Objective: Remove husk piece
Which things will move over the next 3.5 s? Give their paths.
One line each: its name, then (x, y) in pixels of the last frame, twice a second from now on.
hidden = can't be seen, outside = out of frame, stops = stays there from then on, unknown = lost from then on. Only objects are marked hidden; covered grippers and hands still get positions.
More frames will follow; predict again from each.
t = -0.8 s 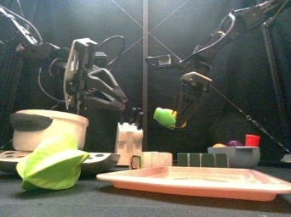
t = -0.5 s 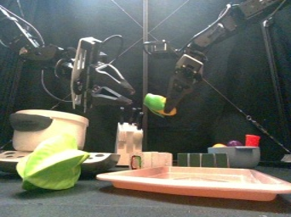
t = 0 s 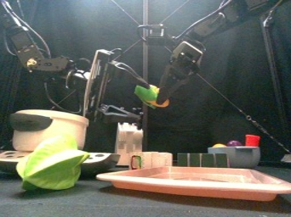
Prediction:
toy corn with green husk: (151, 96) (150, 98) (149, 99) (149, 100) (149, 103) (150, 104) (150, 103) (148, 106)
robot's left gripper: (128, 95) (137, 92) (137, 92) (137, 90) (135, 95) (135, 99) (137, 97) (133, 101)
robot's right gripper: (163, 92) (162, 95) (159, 95) (160, 97) (161, 100) stops

